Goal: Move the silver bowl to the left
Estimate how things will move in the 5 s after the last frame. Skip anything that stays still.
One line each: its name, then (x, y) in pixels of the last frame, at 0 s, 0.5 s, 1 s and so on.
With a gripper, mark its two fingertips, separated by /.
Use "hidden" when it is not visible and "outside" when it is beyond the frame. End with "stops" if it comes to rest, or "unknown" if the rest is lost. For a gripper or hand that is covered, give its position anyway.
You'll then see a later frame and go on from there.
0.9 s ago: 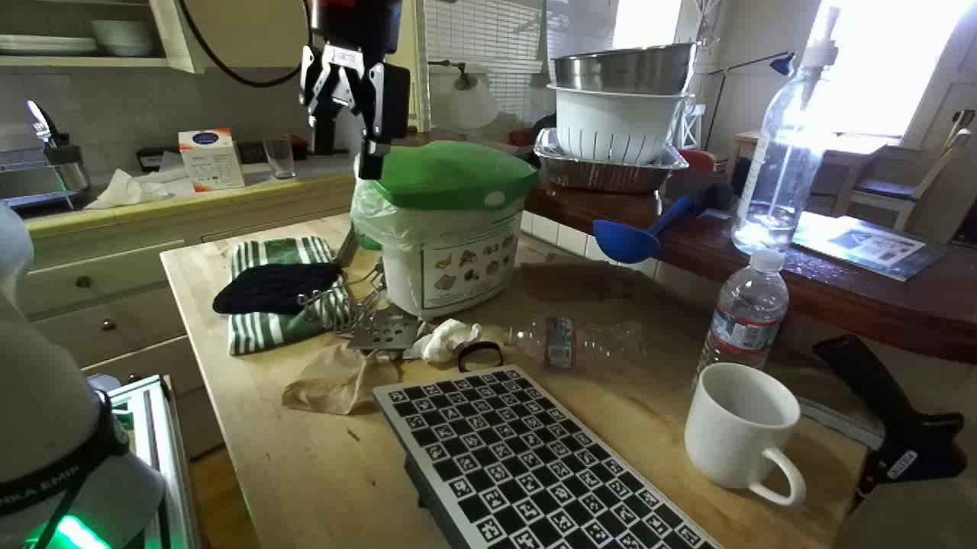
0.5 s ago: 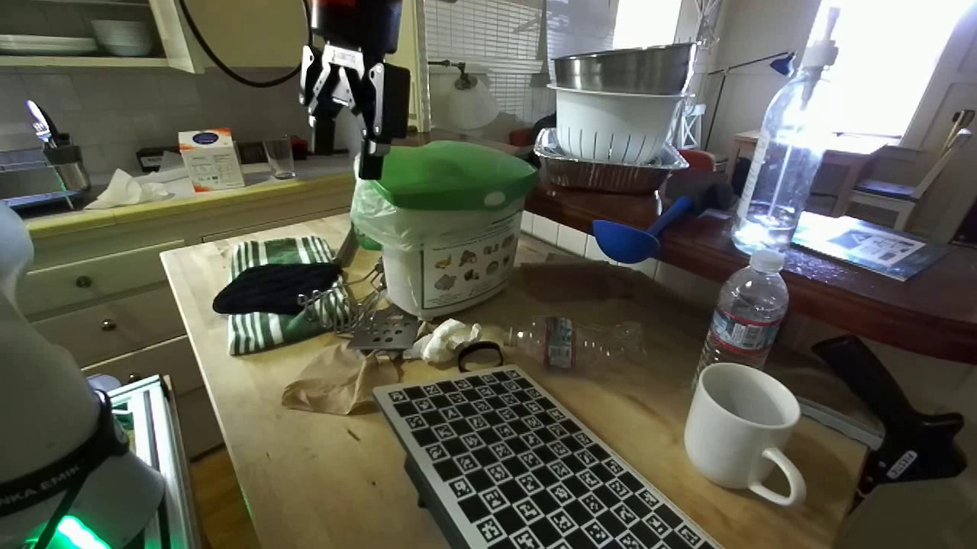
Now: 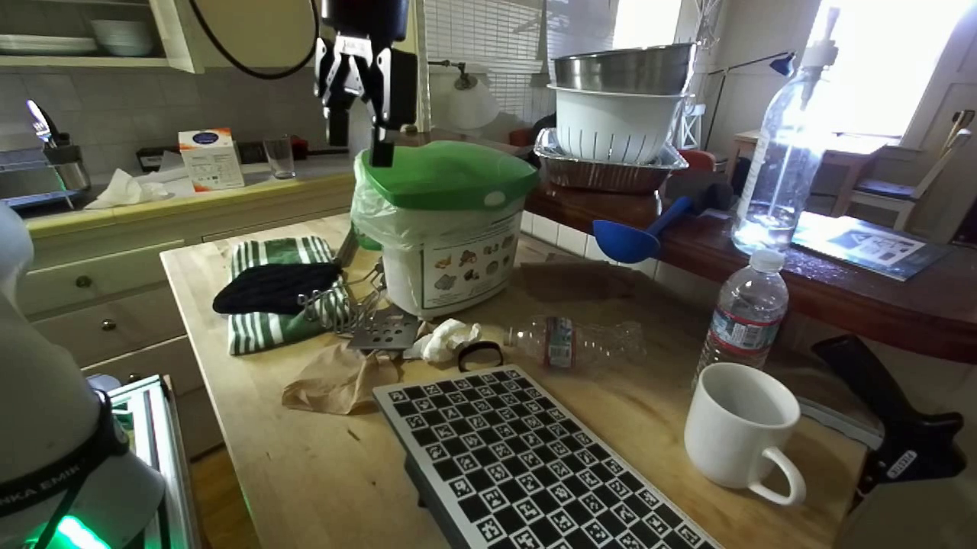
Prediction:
silver bowl: (623, 82) (623, 82) (623, 82) (623, 82) (623, 82) (623, 82) (623, 82) (623, 82) (617, 81) (614, 77) (599, 55)
gripper: (381, 166)/(340, 149) (470, 63)/(441, 59) (577, 26)/(548, 24) (614, 20)/(584, 14) (625, 47)/(606, 27) (630, 63)/(616, 40) (629, 77)/(621, 62) (630, 76)/(625, 66) (627, 70)/(626, 67) (625, 62)/(624, 59) (626, 47)/(625, 44)

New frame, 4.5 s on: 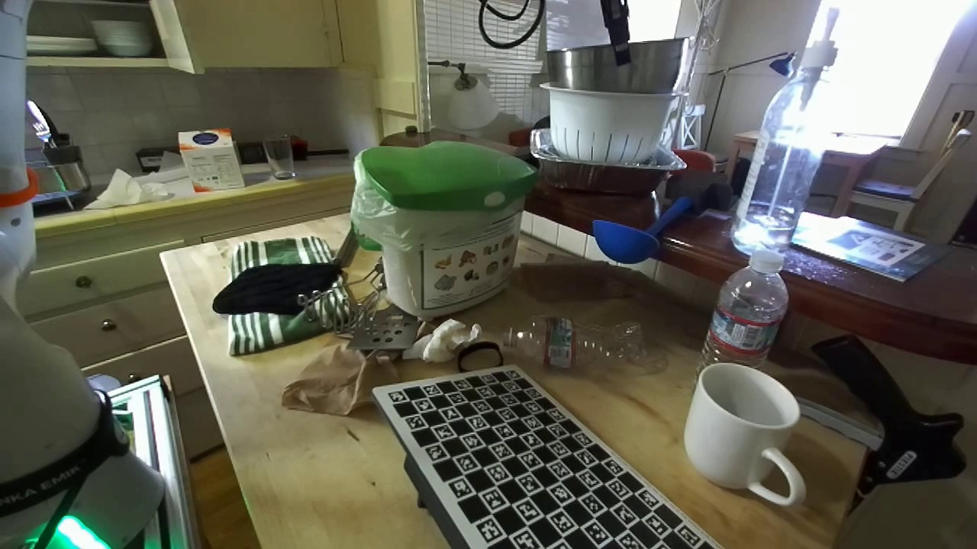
silver bowl: (614, 76) (598, 53) (582, 30) (551, 11) (479, 26) (440, 71) (419, 103) (426, 111) (431, 113) stops
gripper: (625, 61)/(624, 58) (626, 46)/(625, 43) (617, 12)/(616, 9) outside (483, 2)/outside (445, 57)/(442, 54) (452, 92)/(449, 90) (459, 97)/(456, 95) (462, 103)/(460, 101) (466, 103)/(460, 99) (474, 89)/(456, 76)

